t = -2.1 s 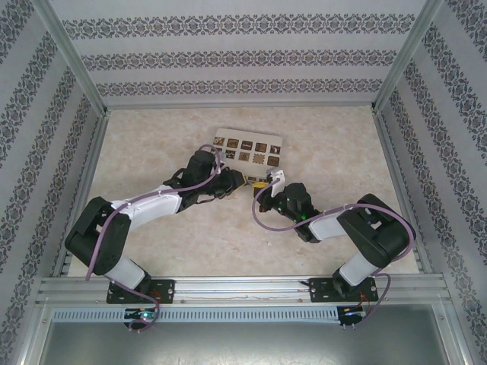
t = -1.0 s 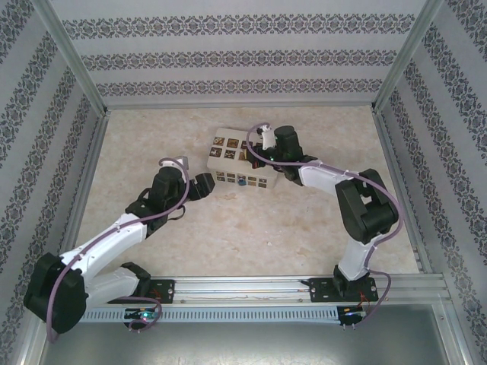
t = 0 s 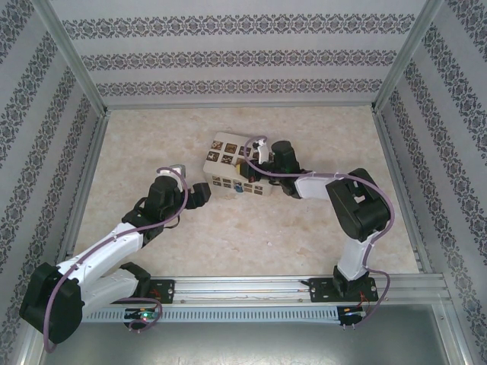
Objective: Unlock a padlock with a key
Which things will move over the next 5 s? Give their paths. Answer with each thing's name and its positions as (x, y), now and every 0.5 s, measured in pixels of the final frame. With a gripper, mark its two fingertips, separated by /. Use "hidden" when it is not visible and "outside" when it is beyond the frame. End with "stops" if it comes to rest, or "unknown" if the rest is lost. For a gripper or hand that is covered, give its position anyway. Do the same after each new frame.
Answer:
robot's left gripper: (188, 188)/(208, 186) (197, 195)/(215, 196) (212, 193)/(228, 194) (225, 192)/(238, 193) (224, 190)/(237, 191) (225, 191)/(235, 192) (229, 191)/(237, 193) (231, 190)/(238, 191) (233, 190)/(238, 190) (235, 191)/(239, 191) (238, 189)/(243, 188)
robot's right gripper: (236, 168)/(236, 168) (239, 175)/(239, 175) (252, 165)/(252, 165) (250, 167)/(250, 167) (242, 173)/(242, 173) (242, 173)/(242, 173) (243, 173)/(243, 173) (243, 173)/(243, 173) (243, 173)/(243, 173) (250, 178)/(250, 178) (257, 203)/(257, 203)

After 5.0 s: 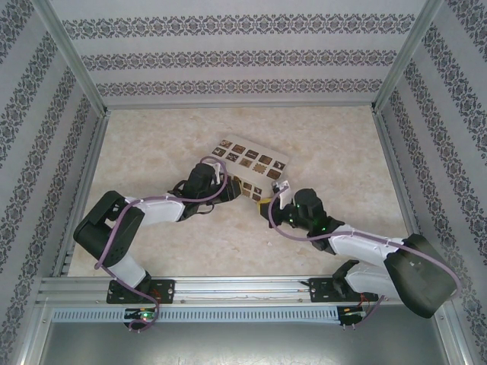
beige box with picture squares: (247, 169) (248, 167) (248, 167) (247, 166) (247, 165) (246, 163) (244, 160) stops
robot's left gripper: (238, 189)/(243, 188) (241, 188)/(244, 186) (240, 189)/(244, 187) (240, 188)/(244, 186) (240, 188)/(244, 185) (241, 187)/(244, 184) (240, 184)/(243, 181) (239, 181)/(242, 178) stops
robot's right gripper: (257, 203)/(257, 203) (252, 204)/(252, 204) (247, 194)/(247, 194) (246, 192)/(246, 192) (247, 191)/(247, 191) (247, 189)/(247, 189) (245, 186)/(245, 186) (244, 183)/(244, 183) stops

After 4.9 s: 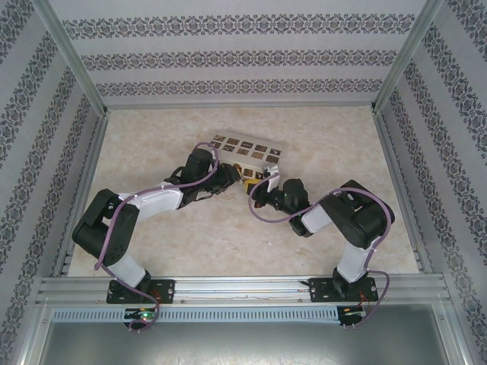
robot's left gripper: (240, 179)/(243, 176) (241, 180)/(244, 178) (242, 181)/(244, 178) (241, 182)/(244, 179) (240, 182)/(243, 179) (240, 182)/(243, 180) (240, 182)/(243, 180) (242, 182)/(245, 180) (238, 181)/(242, 178) (222, 182)/(234, 181) (229, 186)/(240, 185)
robot's right gripper: (244, 182)/(244, 182) (246, 184)/(246, 184) (247, 186)/(247, 186) (249, 185)/(249, 185) (247, 187)/(247, 187) (247, 186)/(247, 186) (247, 185)/(247, 185) (250, 186)/(250, 186) (252, 184)/(252, 184) (257, 167)/(257, 167) (257, 168)/(257, 168)

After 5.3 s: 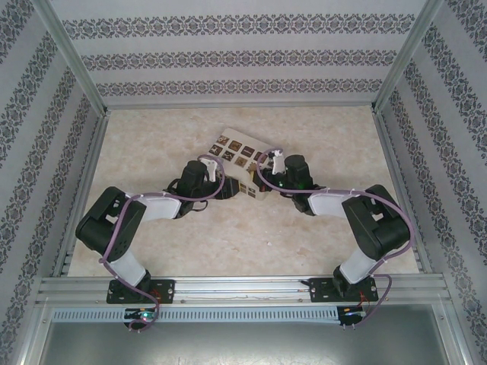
robot's left gripper: (230, 184)/(241, 184) (228, 187)/(238, 187) (229, 187)/(238, 188) (232, 185)/(240, 186) (232, 185)/(239, 186) (234, 184)/(240, 185) (236, 183)/(240, 183) (237, 183)/(241, 183) (241, 187)/(244, 186) stops
robot's right gripper: (250, 174)/(250, 174) (250, 175)/(250, 175) (247, 170)/(247, 170) (245, 172)/(245, 172) (245, 172)/(245, 172) (245, 171)/(245, 171) (245, 171)/(245, 171) (252, 172)/(252, 172) (255, 210)/(255, 210) (253, 204)/(253, 204) (252, 195)/(252, 195)

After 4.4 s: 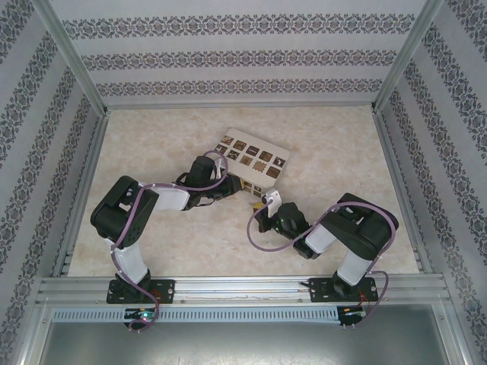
beige box with picture squares: (250, 163) (250, 163) (250, 162) (250, 161) (250, 161) (250, 161) (250, 161) (247, 158) (245, 155) stops
robot's left gripper: (242, 187)/(245, 186) (242, 187)/(245, 185) (243, 186)/(245, 184) (243, 186)/(246, 184) (243, 185)/(246, 183) (243, 185)/(246, 183) (243, 185)/(246, 183) (242, 181)/(244, 179) stops
robot's right gripper: (253, 206)/(253, 206) (252, 196)/(252, 196) (250, 192)/(250, 192) (250, 191)/(250, 191) (250, 190)/(250, 190) (250, 190)/(250, 190) (249, 190)/(249, 190) (247, 185)/(247, 185) (247, 180)/(247, 180) stops

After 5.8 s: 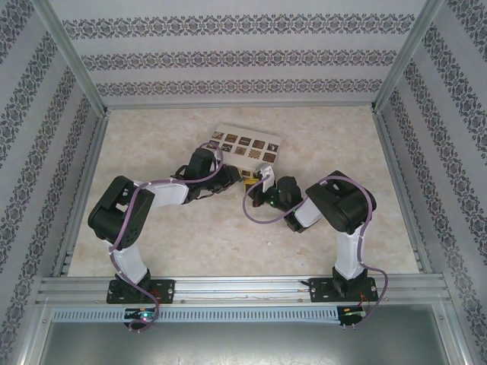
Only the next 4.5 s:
robot's left gripper: (241, 180)/(243, 177) (241, 193)/(248, 188) (215, 191)/(222, 186) (217, 194)/(222, 187) (225, 191)/(228, 182) (231, 187)/(233, 180) (235, 181)/(235, 179) (233, 180)/(234, 179) stops
robot's right gripper: (243, 182)/(243, 182) (247, 188)/(247, 188) (243, 189)/(243, 189) (239, 188)/(239, 188) (238, 189)/(238, 189) (236, 189)/(236, 189) (235, 186)/(236, 186) (245, 179)/(253, 177) (241, 201)/(247, 186) (233, 193)/(234, 183)

